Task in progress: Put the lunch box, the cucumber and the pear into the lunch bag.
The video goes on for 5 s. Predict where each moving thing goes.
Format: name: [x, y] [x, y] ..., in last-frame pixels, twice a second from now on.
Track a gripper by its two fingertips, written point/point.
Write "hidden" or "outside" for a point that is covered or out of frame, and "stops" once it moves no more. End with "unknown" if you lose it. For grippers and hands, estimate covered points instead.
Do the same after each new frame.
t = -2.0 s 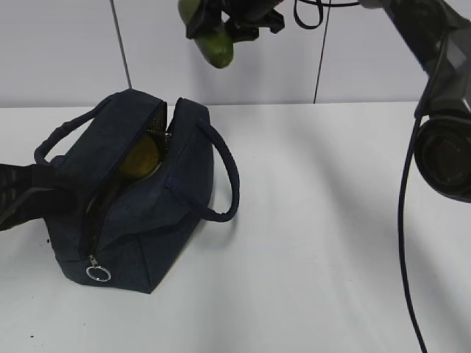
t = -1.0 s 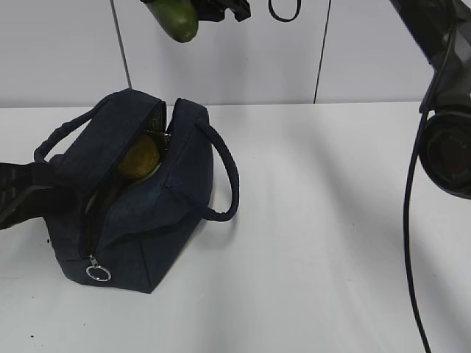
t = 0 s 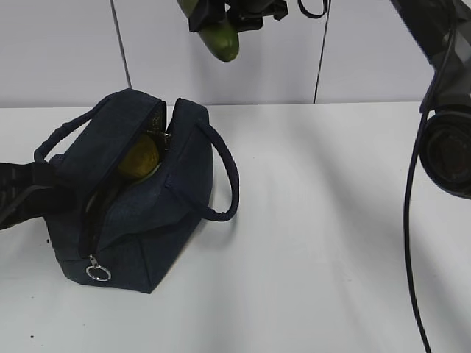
green cucumber: [208, 24] [223, 23] [197, 77] [172, 130] [151, 137] [130, 133] [118, 143] [118, 174] [118, 181] [125, 183] [139, 176]
navy zippered lunch bag: [132, 191] [132, 191] [132, 192] [131, 193] [128, 193] [124, 193] [123, 193] [123, 193] [124, 193] [124, 192] [139, 176]
yellow pear: [138, 157] [138, 157] [137, 157] [136, 157] hidden hidden hidden [124, 155] [124, 155] [123, 156] [125, 153]
pale green lunch box: [138, 199] [138, 199] hidden hidden hidden hidden hidden hidden hidden hidden [158, 184]
robot's left gripper: [73, 202]/[73, 202] [73, 202]/[73, 202] [73, 202]/[73, 202] [73, 201]/[73, 201] [75, 199]/[75, 199] [79, 197]/[79, 197] [79, 195]/[79, 195] [78, 199]/[78, 199] [78, 198]/[78, 198] [78, 194]/[78, 194] [90, 163]/[90, 163]
robot's right gripper: [197, 27]/[218, 33] [212, 29]/[234, 33] [205, 97]/[229, 98] [156, 152]/[182, 150] [134, 145]/[162, 154] [109, 123]/[146, 142] [95, 114]/[134, 137] [149, 117]/[188, 125] [147, 132]/[187, 137] [163, 153]/[168, 154] [199, 135]/[200, 135]

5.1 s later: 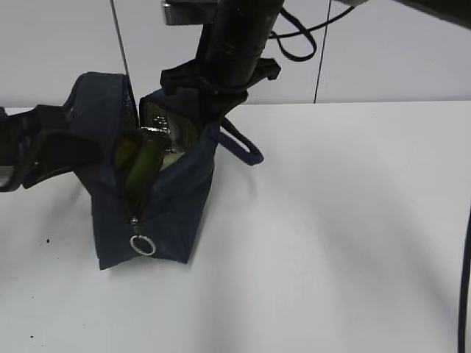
green cucumber: [143, 174] [230, 174] [243, 175] [244, 175] [245, 175] [247, 174] [250, 173] stops
navy zippered lunch bag: [144, 171] [238, 177] [250, 180] [250, 181] [249, 182] [250, 183] [253, 183] stops
pale green lunch box: [158, 184] [245, 187] [255, 192] [254, 194] [253, 195] [254, 197] [257, 199] [260, 201] stops
robot's left gripper: [102, 151]/[102, 151] [201, 159]/[201, 159] [218, 170]/[218, 170] [218, 170]/[218, 170] [217, 172]/[218, 171] [213, 187]/[224, 184] [213, 198]/[237, 195] [216, 202]/[240, 200] [230, 215]/[233, 215] stops
robot's right gripper: [211, 118]/[211, 118] [281, 110]/[282, 110] [300, 126]/[301, 126] [303, 125]/[304, 125] [263, 131]/[294, 124] [267, 119]/[297, 111] [276, 89]/[306, 79] [306, 121]/[334, 110] [324, 222]/[341, 201] [305, 286]/[315, 259] [292, 274]/[303, 249]

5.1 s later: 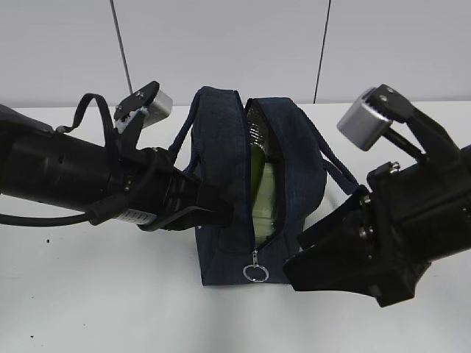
robot's left gripper: [231, 215]/[232, 215] [232, 215]/[232, 215] [233, 214]/[234, 214] [234, 214]/[234, 213] [234, 213]/[234, 213] [234, 212]/[235, 211] [235, 210]/[235, 210] [235, 210]/[235, 210] [228, 214]/[248, 211] [219, 229]/[239, 234] [216, 234]/[235, 240]
robot's right gripper: [292, 276]/[303, 251] [272, 272]/[283, 245] [277, 321]/[288, 294] [261, 322]/[273, 299] [250, 297]/[261, 277] [247, 287]/[251, 279] [244, 281]/[244, 281] [236, 296]/[236, 296] [236, 275]/[236, 275] [240, 259]/[240, 258] [243, 228]/[243, 228]

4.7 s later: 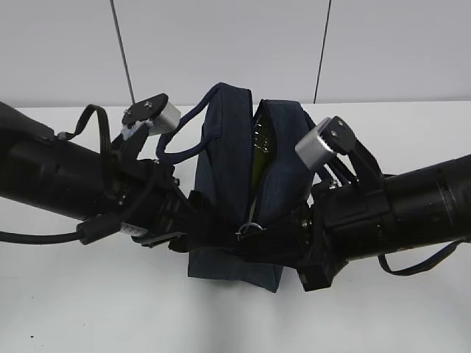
navy zippered lunch bag: [249, 186] [249, 186] [249, 185] [249, 185] [249, 185] [249, 185] [249, 186] [248, 189] [248, 191] [247, 192] [247, 198]
robot's left gripper: [218, 231]/[237, 237] [215, 233]/[235, 240] [217, 240]/[231, 246] [221, 243]/[224, 245] [220, 246]/[221, 246] [220, 246]/[220, 246] [220, 249]/[220, 249] [221, 256]/[222, 257] [222, 259]/[222, 259] [222, 260]/[222, 260] [216, 242]/[225, 246]
robot's right gripper: [242, 249]/[242, 249] [250, 215]/[250, 215] [248, 187]/[248, 186] [251, 180]/[252, 180] [251, 162]/[251, 162] [257, 121]/[257, 121] [261, 98]/[261, 98] [256, 77]/[256, 77] [249, 73]/[249, 73] [242, 68]/[242, 68] [247, 86]/[247, 86]

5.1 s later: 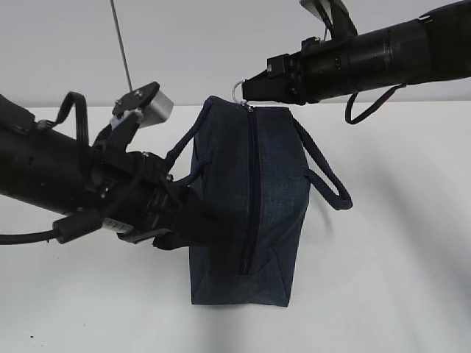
navy zippered lunch bag: [247, 200] [247, 200] [247, 200] [246, 201] [247, 203] [237, 207] [233, 211] [233, 213] [234, 211] [235, 205] [238, 205]
robot's left gripper: [213, 231]/[229, 236] [202, 164]/[225, 162] [210, 124]/[232, 117] [225, 140]/[232, 138] [234, 150]/[234, 150] [213, 151]/[213, 151] [213, 155]/[213, 155] [216, 152]/[216, 152] [224, 139]/[224, 139] [232, 120]/[232, 120] [236, 114]/[236, 114]
robot's right gripper: [247, 93]/[247, 93] [249, 96]/[249, 96] [254, 87]/[254, 87] [255, 86]/[255, 86] [259, 84]/[259, 84] [251, 78]/[251, 79] [256, 97]/[256, 97] [261, 115]/[261, 116] [264, 121]/[264, 121] [270, 128]/[270, 128] [276, 136]/[276, 136]

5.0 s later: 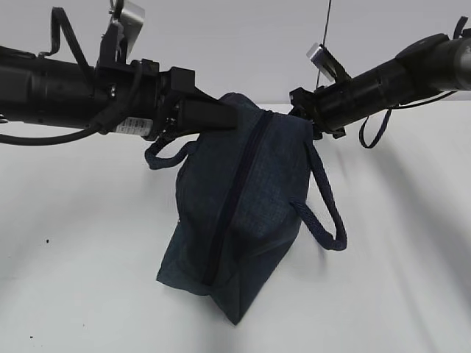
navy zippered lunch bag: [238, 205] [237, 206] [233, 192] [230, 192] stops
robot's left gripper: [236, 114]/[236, 114] [236, 113]/[236, 113] [226, 109]/[226, 109] [221, 137]/[230, 131] [205, 133]/[220, 129] [155, 78]/[172, 82] [36, 70]/[57, 76] outside outside stops
robot's right gripper: [276, 136]/[276, 136] [280, 142]/[280, 142] [280, 127]/[292, 132] [293, 106]/[311, 109] [336, 83]/[360, 82] [350, 50]/[378, 50] outside outside stops

